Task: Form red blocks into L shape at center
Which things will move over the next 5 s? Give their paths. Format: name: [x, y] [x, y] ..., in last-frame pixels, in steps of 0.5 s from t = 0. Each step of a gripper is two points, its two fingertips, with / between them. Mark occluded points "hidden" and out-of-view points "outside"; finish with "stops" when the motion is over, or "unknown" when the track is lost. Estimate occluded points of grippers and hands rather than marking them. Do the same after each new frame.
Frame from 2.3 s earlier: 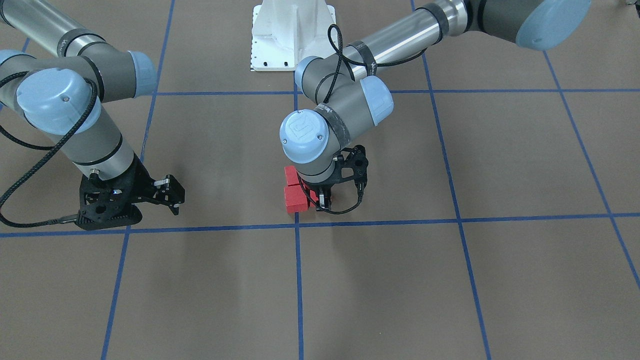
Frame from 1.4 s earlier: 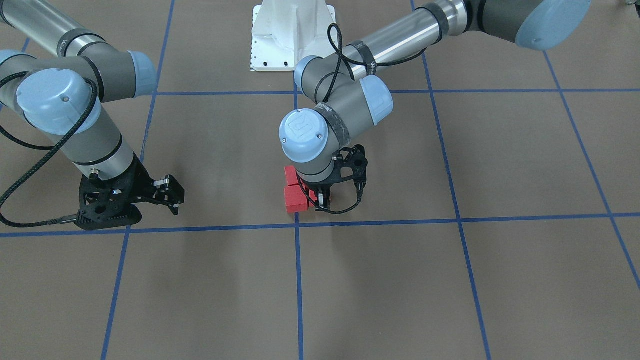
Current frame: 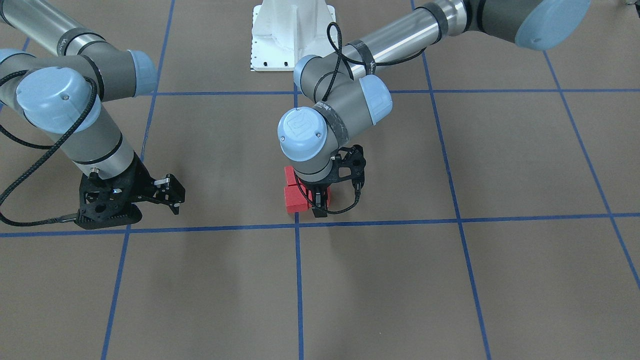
robot's left gripper: [325, 174]/[325, 208] [346, 177]/[343, 213] [408, 198]/[388, 232] [509, 196]/[475, 214] [619, 178]/[575, 186] outside outside outside outside outside outside
robot's right gripper: [176, 212]/[131, 218] [174, 210]/[129, 217] [164, 204]/[117, 211] [133, 213]/[85, 216] [67, 231]/[14, 235] outside outside outside outside outside outside

